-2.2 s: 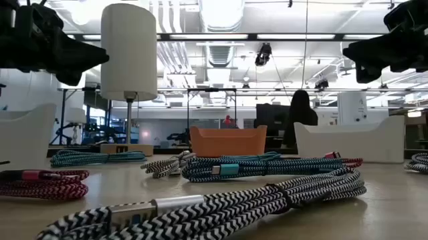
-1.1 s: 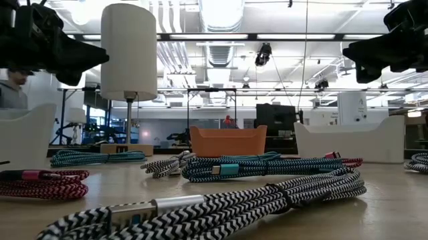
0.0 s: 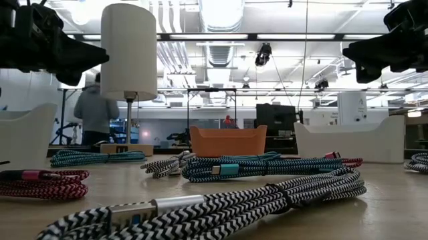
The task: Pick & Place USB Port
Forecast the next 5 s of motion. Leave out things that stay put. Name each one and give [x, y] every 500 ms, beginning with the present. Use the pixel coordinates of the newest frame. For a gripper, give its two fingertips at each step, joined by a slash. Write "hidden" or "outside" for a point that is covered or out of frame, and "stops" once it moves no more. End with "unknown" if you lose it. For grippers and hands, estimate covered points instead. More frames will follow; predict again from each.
red braided USB cable: [39, 185] [39, 185] [39, 185] [39, 185] [39, 185] [39, 185] [39, 185] [39, 185] [39, 185] [38, 183] [52, 128]
robot's left gripper: [106, 62]/[103, 58] [106, 62]/[103, 58] [106, 56]/[104, 52] [106, 56]/[104, 52] [107, 29]/[104, 24] [131, 11]/[124, 1] [132, 45]/[119, 33] [96, 77]/[70, 58] [36, 141]/outside [23, 188]/outside [38, 118]/[34, 117]
robot's right gripper: [349, 49]/[344, 53] [349, 49]/[344, 53] [349, 48]/[344, 52] [348, 40]/[344, 45] [345, 18]/[336, 28] [330, 13]/[321, 24] [300, 17]/[295, 26] [276, 31]/[273, 38] [273, 28]/[270, 36] [274, 24]/[271, 31] [274, 24]/[271, 31]

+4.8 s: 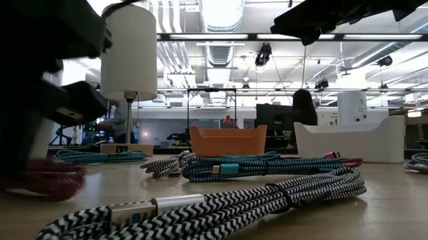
red braided USB cable: [36, 179] [76, 50] [55, 42] [17, 68] hidden hidden hidden hidden hidden hidden hidden
robot's left gripper: outside [121, 22]/[119, 20] [77, 44]/[76, 43] outside outside outside outside [104, 42]/[105, 38] [124, 73]/[127, 70] [106, 118]/[110, 119] [102, 143]/[106, 144]

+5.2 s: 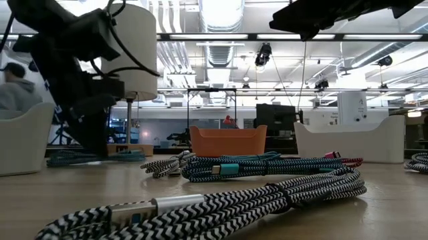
teal braided USB cable: [96, 157] [96, 157] [140, 116] [181, 90] [214, 95] [235, 122] hidden hidden hidden hidden hidden
robot's left gripper: [101, 151]/[105, 151] [103, 156]/[106, 156] [139, 125]/[139, 125] [181, 80]/[181, 80] [217, 92]/[217, 92] [231, 126]/[231, 126] [223, 140]/[223, 141] [219, 142]/[220, 144] [219, 137]/[220, 139] [219, 116]/[220, 117] [217, 93]/[218, 94]
robot's right gripper: [273, 19]/[270, 26] [273, 19]/[270, 26] [273, 20]/[270, 27] [275, 53]/[274, 58] [277, 62]/[277, 67] [289, 85]/[290, 92] [294, 86]/[294, 93] [294, 86]/[294, 92] [291, 82]/[291, 89] stops

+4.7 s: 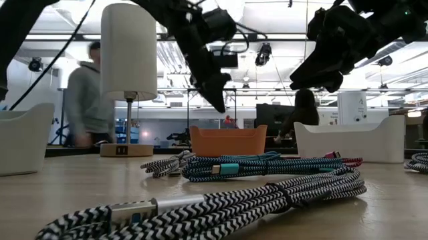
black-and-white braided USB cable: [423, 163] [423, 163] [423, 163] [423, 163] [423, 163] [422, 163] [421, 157] [393, 118] [355, 101] [333, 101] [335, 107]
robot's left gripper: [218, 108]/[219, 109] [207, 91]/[207, 91] [179, 84]/[180, 83] [171, 89]/[172, 88] [174, 86]/[175, 85] [180, 76]/[181, 75] stops
robot's right gripper: [291, 80]/[291, 88] [292, 81]/[292, 89] [304, 80]/[305, 89] [362, 90]/[367, 103] [417, 119]/[426, 131] outside outside [393, 122]/[394, 122] [330, 90]/[330, 90] [314, 95]/[314, 95] [316, 87]/[316, 87]

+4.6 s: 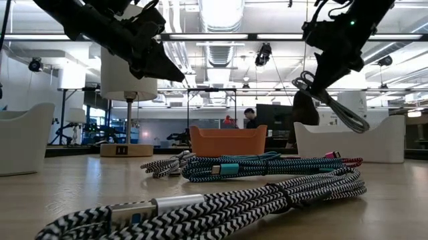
black-and-white braided USB cable: [330, 102] [336, 109] [342, 115] [349, 135] hidden hidden hidden hidden hidden hidden hidden
black-and-white braided USB cable: [171, 165] [171, 165] [171, 165] [171, 165] [171, 165] [171, 165] [171, 165] [171, 165] [171, 165] [171, 165] [158, 162]
white plastic bin: [350, 141] [350, 141] [350, 141] [360, 141] [368, 141] stops
robot's left gripper: [181, 76]/[181, 75] [181, 76]/[181, 75] [180, 76]/[181, 75] [180, 77]/[181, 75] [180, 77]/[181, 76] [180, 77]/[181, 76] [180, 77]/[181, 75] [172, 85]/[173, 82] [169, 101]/[172, 92] [180, 144]/[187, 136] [174, 166]/[181, 162]
robot's right gripper: [313, 93]/[313, 93] [321, 92]/[321, 91] [332, 115]/[333, 115] [342, 136]/[342, 136] [345, 149]/[346, 148] [341, 149]/[343, 145] [326, 125]/[329, 122] [301, 100]/[304, 99] [303, 103]/[306, 101] [308, 111]/[309, 108] [309, 116]/[311, 113]

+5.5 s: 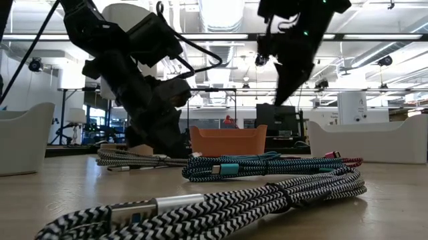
black-and-white braided USB cable: [148, 160] [166, 104] [191, 56] [215, 48] [221, 57] [224, 67] [226, 78] [279, 81] [332, 85] [372, 99] [366, 117]
robot's left gripper: [182, 158]/[183, 158] [196, 97]/[196, 97] [208, 33]/[208, 33] [228, 20]/[228, 19] [230, 27]/[230, 26] [230, 30]/[230, 28] [225, 54]/[227, 50] [222, 61]/[224, 58] stops
robot's right gripper: [276, 105]/[277, 105] [250, 70]/[249, 76] [252, 42]/[250, 49] [235, 31]/[234, 39] [227, 33]/[228, 40] [227, 37]/[227, 38] [232, 62]/[232, 63] [266, 52]/[267, 53] [338, 63]/[339, 63] [358, 90]/[358, 90] [357, 114]/[358, 113]

